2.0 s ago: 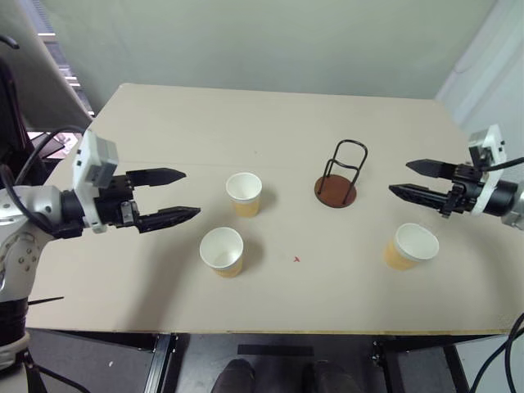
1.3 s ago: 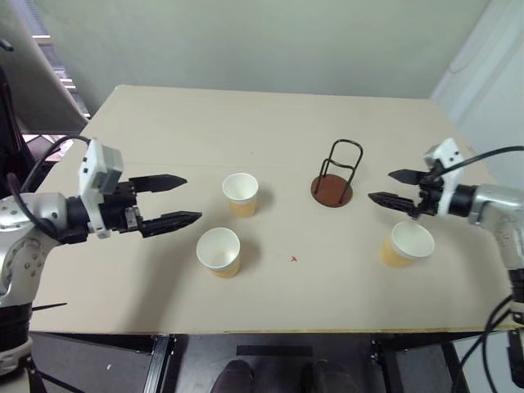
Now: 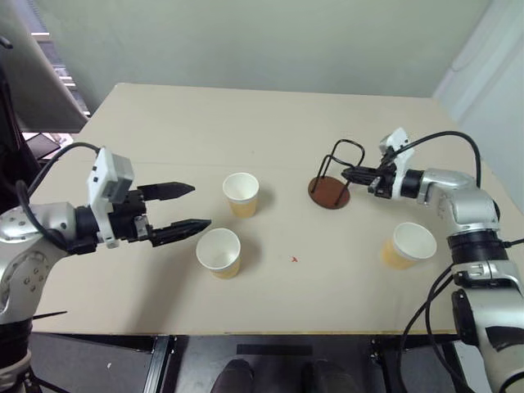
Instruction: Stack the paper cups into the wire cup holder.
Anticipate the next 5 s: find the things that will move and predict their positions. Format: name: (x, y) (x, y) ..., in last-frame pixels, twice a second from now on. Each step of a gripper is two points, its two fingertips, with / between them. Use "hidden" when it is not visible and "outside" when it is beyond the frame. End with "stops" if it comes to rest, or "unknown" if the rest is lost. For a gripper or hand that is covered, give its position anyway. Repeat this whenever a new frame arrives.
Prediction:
wire cup holder with brown base: (333, 178) (314, 216) (296, 254) (297, 254) (299, 254) (297, 254) (297, 254) stops
tan paper cup: (408, 245) (406, 245) (405, 245) (406, 245) (408, 245) (406, 245) (406, 243) (373, 230) (321, 212) (309, 217) (303, 229)
tan paper cup: (219, 252) (218, 253) (216, 253) (217, 253) (219, 254) (217, 254) (216, 254) (215, 254) (213, 255) (211, 255) (208, 256)
left gripper: (195, 188)/(211, 221) (208, 212)/(214, 253) (220, 236)/(217, 285) (227, 234)/(223, 283) (234, 233)/(229, 281) (236, 233)/(231, 282) (231, 230)/(230, 278) (228, 230)/(228, 277) (224, 231)/(226, 277) (220, 231)/(223, 270) (217, 230)/(218, 257)
right gripper: (344, 170)/(341, 174) (327, 210)/(326, 216) (309, 251)/(311, 259) (348, 236)/(348, 259) (395, 216)/(394, 259) (397, 239)/(398, 277) (406, 246)/(399, 263) (380, 232)/(370, 246) (336, 213)/(323, 231) (338, 204)/(328, 231) (354, 194)/(350, 235)

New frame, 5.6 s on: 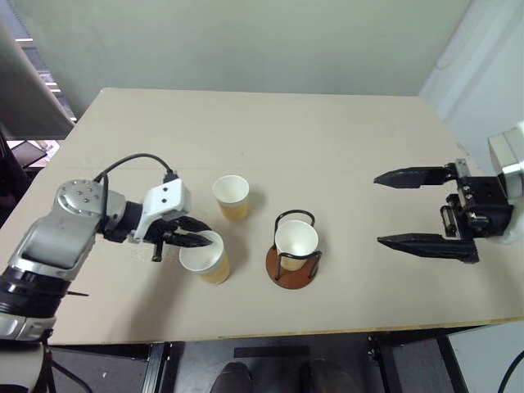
wire cup holder with brown base: (293, 254) (295, 254) (298, 254) (299, 254) (297, 254) (298, 254) (300, 254) stops
tan paper cup: (296, 244) (298, 244) (302, 244) (303, 244) (300, 246) (302, 246) (304, 246) (304, 246) (304, 246) (305, 246) (309, 246)
tan paper cup: (206, 257) (238, 217) (276, 185) (293, 224) (290, 235) (303, 241) (305, 241) (305, 241) (305, 241) (308, 241) (310, 241)
tan paper cup: (232, 196) (235, 196) (239, 196) (242, 196) (243, 195) (244, 195) (246, 195) (246, 195) (246, 196) (261, 190) (296, 185)
left gripper: (212, 230)/(213, 242) (242, 186)/(245, 194) (279, 150)/(283, 159) (304, 196)/(305, 203) (304, 205)/(302, 217) (301, 178)/(292, 206) (246, 154)/(245, 180) (252, 163)/(254, 185) (252, 175)/(253, 189) (269, 168)/(272, 175) (307, 154)/(311, 165)
right gripper: (373, 181)/(377, 239) (385, 181)/(388, 239) (397, 181)/(399, 241) (403, 183)/(398, 244) (405, 185)/(395, 244) (405, 183)/(396, 242) (403, 182)/(396, 241) (401, 186)/(393, 244) (405, 188)/(395, 245) (407, 187)/(397, 245) (410, 186)/(401, 244)

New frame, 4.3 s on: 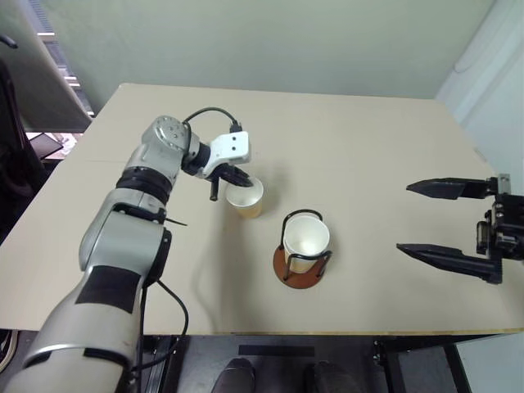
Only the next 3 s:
tan paper cup: (245, 196) (286, 179) (299, 211) (295, 226) (297, 231) (301, 234) (306, 237)
left gripper: (251, 179)/(253, 185) (296, 150)/(299, 160) (315, 185)/(317, 195) (311, 204)/(312, 213) (287, 207)/(287, 221) (247, 204)/(246, 228) (206, 202)/(206, 234)
right gripper: (406, 188)/(396, 246) (407, 185)/(398, 243) (415, 191)/(406, 251) (415, 194)/(403, 253) (417, 194)/(406, 248) (421, 194)/(413, 242) (426, 195)/(421, 235)

